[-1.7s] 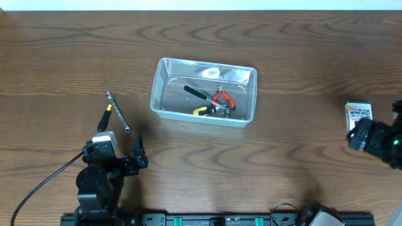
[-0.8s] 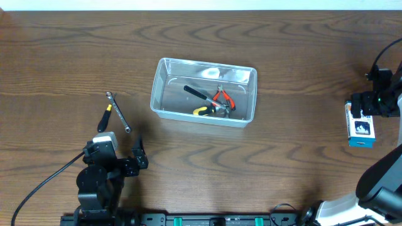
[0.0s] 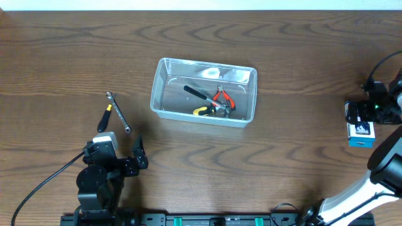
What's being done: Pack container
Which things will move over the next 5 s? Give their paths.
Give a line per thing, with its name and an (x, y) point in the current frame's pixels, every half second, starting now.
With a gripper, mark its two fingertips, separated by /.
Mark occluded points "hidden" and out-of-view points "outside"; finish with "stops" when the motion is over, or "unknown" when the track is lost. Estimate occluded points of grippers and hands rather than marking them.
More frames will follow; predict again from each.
blue and white box: (360, 124) (360, 124) (360, 124) (359, 124) (358, 124) (348, 115) (305, 95) (239, 79) (219, 97) (224, 97) (226, 96)
robot's right gripper: (348, 120)/(378, 121) (347, 119)/(377, 120) (344, 122)/(373, 122) (345, 122)/(371, 123) (347, 121)/(368, 122) (345, 119)/(365, 121) (304, 71)/(324, 63) (223, 87)/(234, 68) (211, 104)/(219, 87) (212, 104)/(222, 80) (212, 99)/(222, 75)

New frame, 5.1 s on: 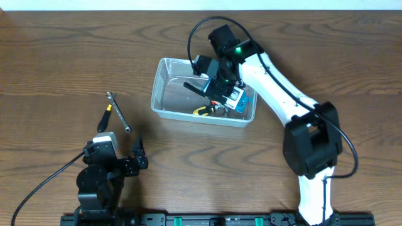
clear plastic container: (204, 92) (204, 92) (204, 92) (205, 92) (208, 92) (211, 92) stops
small black-handled hammer: (207, 99) (207, 99) (207, 99) (208, 99) (212, 99) (215, 99) (218, 99) stops
robot's right gripper: (211, 97)/(220, 76) (203, 90)/(203, 90) (196, 100)/(196, 100) (202, 102)/(202, 102) (213, 98)/(213, 98) (204, 114)/(204, 113) (195, 84)/(195, 83) (213, 76)/(213, 76) (207, 94)/(207, 94) (207, 81)/(207, 81) (213, 84)/(213, 84)

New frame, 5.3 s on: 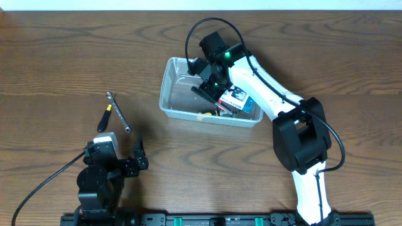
small black-handled hammer: (214, 102) (211, 110) stops
robot's left gripper: (107, 138)/(140, 135) (107, 138)/(140, 135) (102, 135)/(136, 132) (79, 121)/(119, 114) (91, 106)/(127, 101) (104, 103)/(134, 91) (107, 104)/(133, 90) (111, 114)/(137, 100) (117, 118)/(141, 104) (113, 114)/(136, 100) (111, 113)/(135, 99)
robot's right gripper: (208, 95)/(208, 95) (204, 98)/(207, 92) (198, 69)/(219, 47) (276, 40)/(311, 33) (298, 43)/(334, 40) (298, 44)/(334, 41) (298, 45)/(334, 41) (298, 46)/(334, 42) stops

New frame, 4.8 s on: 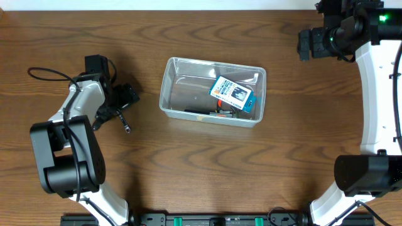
robot's left gripper: (111, 112)/(134, 98) (111, 112)/(133, 99) (108, 112)/(130, 100) (107, 113)/(127, 102) (107, 112)/(126, 102) (110, 111)/(122, 104) (113, 109)/(118, 106) (114, 108)/(116, 107) (115, 108)/(115, 107) (110, 104)/(111, 104) (140, 82)/(140, 82)

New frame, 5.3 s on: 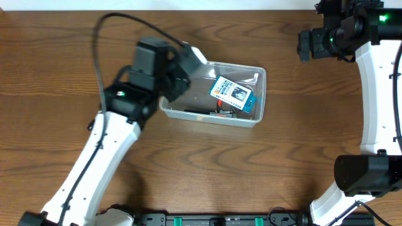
robot's left gripper: (187, 64)/(187, 65) (208, 84)/(208, 85) (204, 81)/(209, 94) (102, 59)/(130, 70) (80, 98)/(110, 105) (95, 110)/(118, 119) (95, 103)/(117, 115) (90, 106)/(111, 116) (91, 108)/(110, 117) (92, 111)/(112, 120) (94, 112)/(110, 119)
robot's right gripper: (298, 50)/(334, 45) (298, 51)/(334, 46) (298, 51)/(334, 46) (298, 51)/(334, 46) (298, 51)/(334, 46) (301, 52)/(336, 46) (306, 52)/(342, 47) stops

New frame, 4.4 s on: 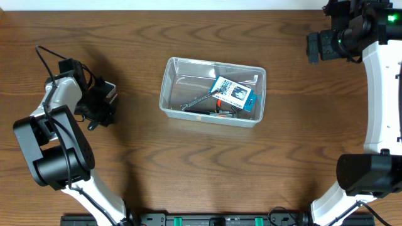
slim black and yellow screwdriver: (103, 112) (103, 112) (103, 112) (103, 112) (101, 111) (100, 108) hidden hidden hidden (205, 107) (205, 107)
robot's left gripper: (92, 111)/(112, 120) (94, 112)/(110, 120) (97, 114)/(105, 118) (98, 115)/(103, 117) (99, 116)/(101, 117) (99, 115)/(101, 115) (119, 74)/(120, 75) (202, 73)/(202, 74) (204, 95)/(204, 96) (195, 79)/(203, 105) (123, 45)/(152, 65)
robot's right gripper: (307, 51)/(344, 46) (307, 52)/(344, 46) (307, 52)/(344, 46) (307, 52)/(344, 46) (307, 52)/(344, 46) (307, 52)/(344, 46) (307, 52)/(344, 47) (307, 52)/(344, 47) (307, 53)/(344, 47) (307, 52)/(344, 47) (309, 37)/(346, 31)

